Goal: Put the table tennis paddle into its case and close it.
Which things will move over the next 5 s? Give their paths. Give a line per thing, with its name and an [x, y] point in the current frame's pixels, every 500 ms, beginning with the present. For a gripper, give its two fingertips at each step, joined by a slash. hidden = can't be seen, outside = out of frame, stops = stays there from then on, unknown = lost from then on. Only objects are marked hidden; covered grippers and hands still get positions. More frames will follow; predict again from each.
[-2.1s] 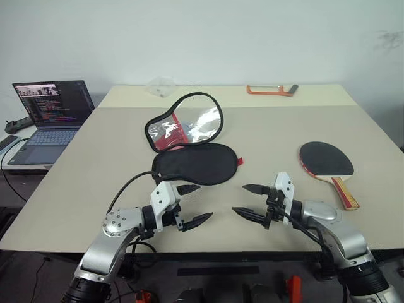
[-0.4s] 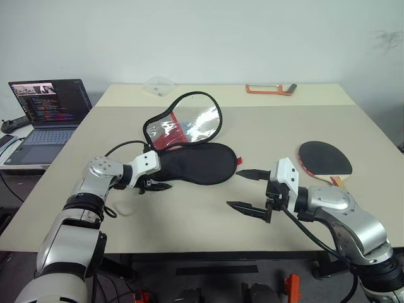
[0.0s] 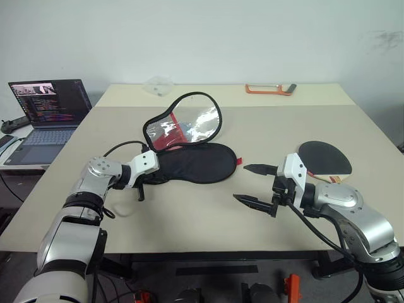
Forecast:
black and red paddle case: [189, 141] [213, 155] [225, 149] [222, 150] [223, 150] [218, 150] [223, 151] [230, 154] [240, 158] [246, 161] [243, 161]
blue and white plush zipper charm: [184, 131] [193, 134] [193, 136] [191, 136] [193, 136] [189, 136] [191, 138] [193, 140] [196, 145] stops
left gripper: [169, 180]/[170, 175] [203, 199]/[202, 195] [225, 186]/[223, 182] [220, 193]/[213, 173] [193, 184]/[187, 160] [193, 182]/[187, 158] [194, 187]/[188, 162] [194, 193]/[188, 168] [197, 197]/[192, 171] [199, 197]/[194, 170] [201, 194]/[196, 168]
right gripper: [232, 195]/[243, 167] [246, 194]/[258, 166] [254, 193]/[264, 167] [258, 191]/[271, 170] [226, 200]/[243, 190] [215, 191]/[231, 181] [229, 187]/[237, 181] [246, 183]/[251, 179] [269, 179]/[272, 175] [281, 174]/[283, 169] [285, 170]/[290, 163]

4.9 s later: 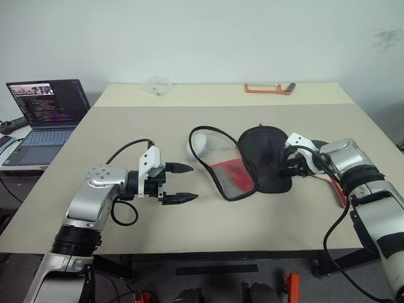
table tennis paddle: [326, 167] [328, 167] [327, 164] [326, 153] [325, 142] [303, 125] [271, 141] [268, 150] [268, 151] [266, 153] [270, 154]
left gripper: [199, 196]/[194, 169] [209, 189]/[204, 161] [216, 185]/[211, 156] [212, 185]/[207, 156] [208, 185]/[203, 157] [207, 184]/[200, 156] [209, 179]/[201, 152] [208, 179]/[201, 152] [207, 180]/[200, 153] [205, 181]/[198, 154] [192, 175]/[187, 164]
right gripper: [278, 172]/[281, 165] [310, 162]/[327, 158] [330, 164]/[354, 164] [328, 161]/[346, 160] [326, 158]/[339, 156] [303, 148]/[312, 146] [273, 162]/[281, 160] [268, 169]/[276, 166] [267, 169]/[278, 165] [261, 173]/[282, 163] [260, 168]/[275, 147]

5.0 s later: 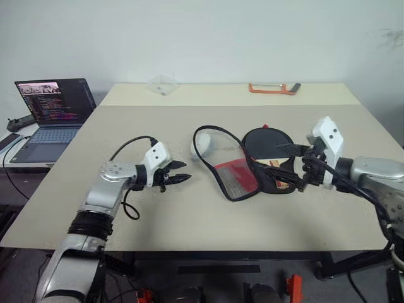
black and red paddle case: [247, 162] [252, 160] [274, 157] [270, 157] [270, 157] [268, 157] [245, 158] [212, 187] [222, 196] [225, 201] [225, 201]
table tennis paddle: [270, 154] [274, 153] [272, 152] [269, 151] [270, 151] [267, 151] [245, 153] [212, 179] [222, 187] [224, 191] [225, 191]
blue and white plush zipper charm: [201, 146] [206, 144] hidden [200, 142] [201, 143] [199, 144] [189, 146] [177, 150] [186, 151] stops
left gripper: [192, 175]/[187, 164] [223, 165]/[222, 162] [272, 133]/[270, 130] [223, 146]/[222, 144] [216, 148]/[215, 146] [211, 153]/[210, 150] [193, 184]/[192, 181] [181, 207]/[180, 204] [175, 216]/[174, 213] [176, 213]/[175, 210] [178, 212]/[177, 209]
right gripper: [260, 168]/[275, 147] [278, 177]/[294, 156] [298, 176]/[316, 157] [285, 161]/[307, 155] [280, 163]/[300, 157] [276, 165]/[280, 162] [251, 169]/[255, 166] [222, 197]/[226, 193] [232, 207]/[235, 203] [237, 212]/[241, 207] [238, 214]/[245, 207]

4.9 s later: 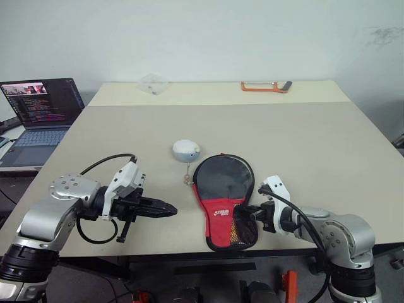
blue and white plush zipper charm: [186, 151] [187, 151] [186, 151] [187, 150] [185, 152] [185, 153] [184, 154] [185, 155] [197, 137] [240, 129] [260, 144]
left gripper: [177, 212]/[177, 209] [180, 211]/[179, 208] [181, 194]/[180, 190] [180, 174]/[168, 156] [188, 161]/[177, 148] [188, 154]/[183, 148] [186, 154]/[182, 150] [187, 155]/[183, 151] [200, 139]/[196, 134] [243, 135]/[241, 130] [265, 150]/[264, 144]
right gripper: [237, 212]/[241, 208] [243, 220]/[263, 206] [221, 183]/[233, 163] [211, 202]/[226, 184] [208, 202]/[223, 184] [204, 197]/[220, 180] [203, 196]/[218, 180] [206, 197]/[220, 182] [207, 197]/[222, 182] [209, 198]/[224, 184] [210, 200]/[224, 185]

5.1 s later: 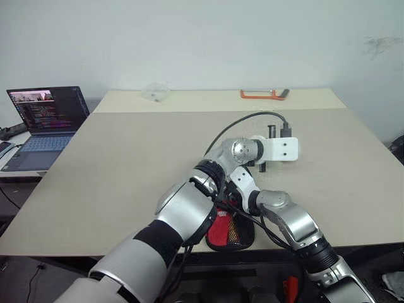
black and red paddle case: [225, 204] [224, 204] [221, 204] [223, 203] [227, 203] [227, 203] [227, 203] [232, 202] [236, 203] [239, 205] [239, 206]
table tennis paddle: [224, 194] [223, 194] [221, 194] [223, 194] [227, 193] [226, 193] [227, 193] [231, 193] [235, 193] [239, 196] [239, 196]
blue and white plush zipper charm: [263, 148] [275, 168] [272, 167] [273, 165] [277, 164] [276, 165] [277, 167] [283, 183] [288, 201] [300, 256] [269, 285]
left gripper: [268, 154]/[268, 148] [284, 171]/[278, 143] [279, 155]/[267, 131] [249, 159]/[238, 141] [232, 193]/[226, 173] [234, 199]/[230, 175] [235, 201]/[231, 178] [239, 200]/[235, 178] [246, 199]/[242, 178] [252, 202]/[246, 180] [254, 202]/[248, 181]
right gripper: [210, 201]/[224, 186] [209, 200]/[223, 186] [206, 199]/[220, 185] [217, 197]/[232, 182] [243, 189]/[259, 174] [272, 168]/[286, 156] [269, 171]/[281, 160] [280, 187]/[290, 175] [287, 206]/[297, 193] [299, 265]/[309, 253] [268, 299]/[279, 287]

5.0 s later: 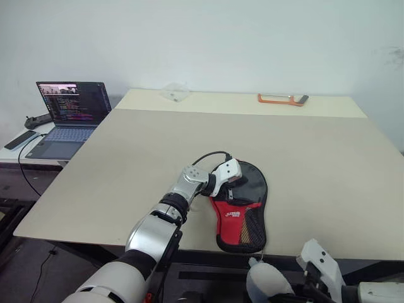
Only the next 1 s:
blue and white plush zipper charm: [269, 285] [246, 288] [246, 292]
left gripper: [254, 202]/[248, 181] [252, 204]/[247, 181] [236, 206]/[232, 184]
right gripper: [268, 299]/[279, 287] [262, 294]/[268, 262] [259, 227]/[271, 204]

